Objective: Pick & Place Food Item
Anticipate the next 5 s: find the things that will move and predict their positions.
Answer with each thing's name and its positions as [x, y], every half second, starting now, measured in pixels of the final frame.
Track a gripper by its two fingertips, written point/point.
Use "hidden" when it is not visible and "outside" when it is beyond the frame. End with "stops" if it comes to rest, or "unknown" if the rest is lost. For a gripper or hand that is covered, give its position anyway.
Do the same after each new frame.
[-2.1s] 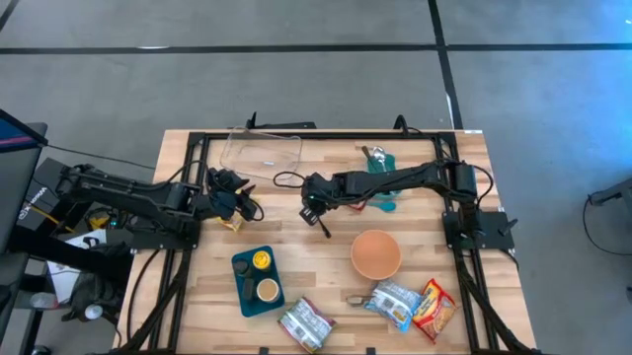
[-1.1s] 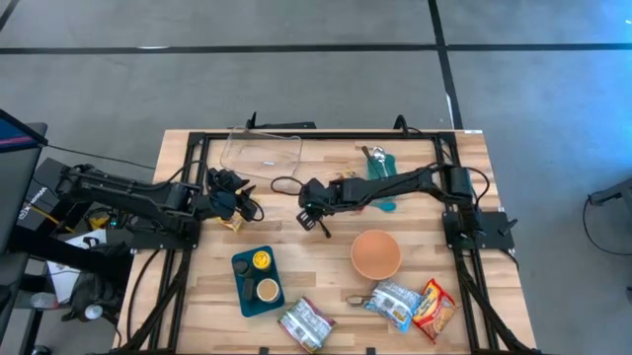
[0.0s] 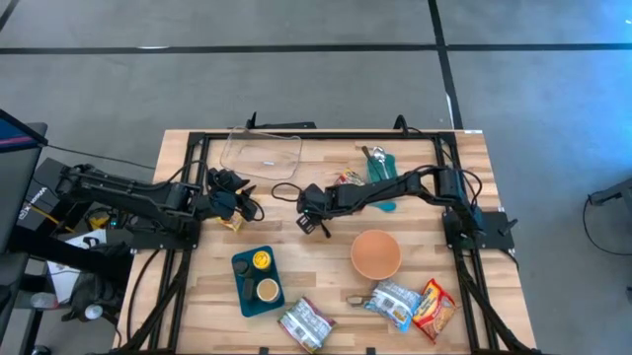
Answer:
black spoon: [318, 219] [317, 220] [316, 221] [316, 220] [317, 219] [318, 218] [319, 217] [320, 213] [318, 203] [321, 193] [327, 188]
robot's right gripper: [312, 211]/[316, 207] [312, 212]/[316, 208] [312, 215]/[315, 212] [311, 215]/[315, 212] [314, 213]/[315, 211] [314, 211]/[315, 210] [315, 210]/[315, 210] [315, 210]/[315, 210] [315, 201]/[315, 201] [318, 191]/[318, 191] [326, 184]/[326, 184]

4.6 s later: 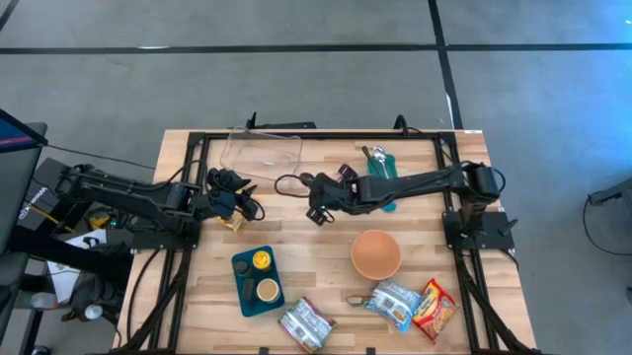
black spoon: [322, 191] [329, 188] [331, 188] [330, 188] [326, 185] [321, 189] [322, 185] [321, 185] [324, 186] [343, 178] [362, 170]
robot's right gripper: [320, 189]/[320, 188] [327, 185]/[327, 184] [330, 183]/[330, 183] [326, 191]/[326, 191] [315, 190]/[315, 189] [312, 193]/[312, 193] [314, 185]/[315, 185] [314, 185]/[314, 185] [316, 186]/[317, 186] [338, 165]/[339, 165] [369, 153]/[370, 153]

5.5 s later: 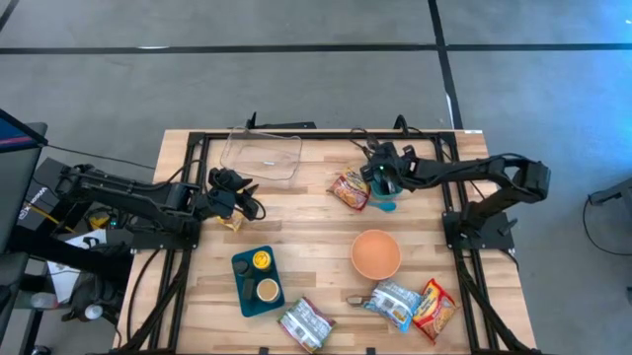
robot's right gripper: [377, 156]/[377, 156] [374, 162]/[375, 162] [375, 163]/[376, 163] [375, 166]/[379, 163] [375, 163]/[379, 161] [372, 166]/[377, 163] [364, 187]/[367, 183] [365, 209]/[367, 204] [364, 226]/[365, 220] [365, 240]/[365, 234] [371, 257]/[371, 251]

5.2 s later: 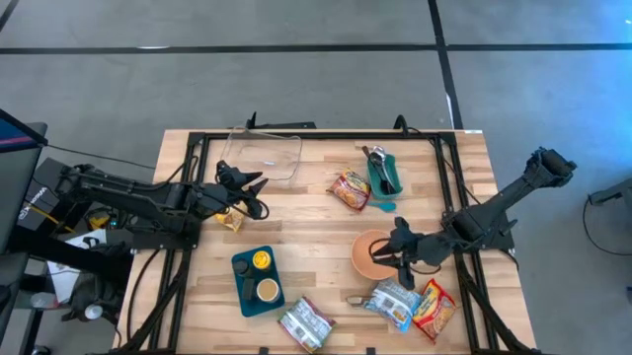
robot's right gripper: [374, 261]/[373, 255] [375, 274]/[375, 269] [367, 282]/[367, 277] [371, 303]/[371, 298] [378, 300]/[379, 294] [376, 302]/[376, 290] [371, 298]/[371, 287] [369, 300]/[370, 291] [368, 301]/[369, 292] [370, 299]/[371, 291] [370, 296]/[370, 292]

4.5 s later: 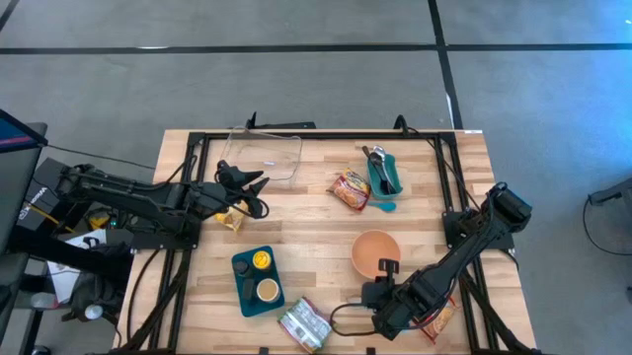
small glass spice jar: [358, 301] [358, 300] [358, 299] [354, 297] [344, 287] [332, 269] [318, 263] [310, 263] [310, 261] [312, 258] [317, 255]
robot's left gripper: [264, 171]/[269, 177] [264, 171]/[269, 177] [264, 171]/[269, 177] [270, 179]/[274, 185] [278, 203]/[280, 210] [278, 219]/[278, 226] [279, 232]/[278, 240] [292, 244]/[292, 252] [298, 246]/[297, 254] stops
robot's right gripper: [370, 299]/[371, 291] [370, 296]/[370, 292] [370, 294]/[370, 294] [366, 293]/[366, 293] [355, 281]/[355, 281] [346, 261]/[346, 261] [330, 255]/[330, 255] [324, 257]/[324, 257] stops

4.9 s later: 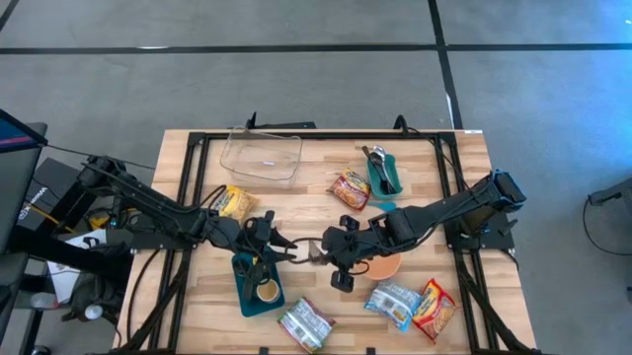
robot's left gripper: [298, 248]/[297, 256] [298, 248]/[297, 256] [303, 248]/[302, 263] [307, 246]/[304, 264] [310, 249]/[306, 266] [313, 252]/[308, 270] [313, 256]/[307, 271] [312, 258]/[308, 269] [310, 261]/[309, 265] stops
robot's right gripper: [324, 259]/[324, 259] [324, 263]/[324, 263] [323, 267]/[323, 267] [324, 272]/[324, 272] [324, 272]/[324, 272] [324, 272]/[324, 272] [322, 267]/[322, 267] [321, 266]/[321, 266] stops

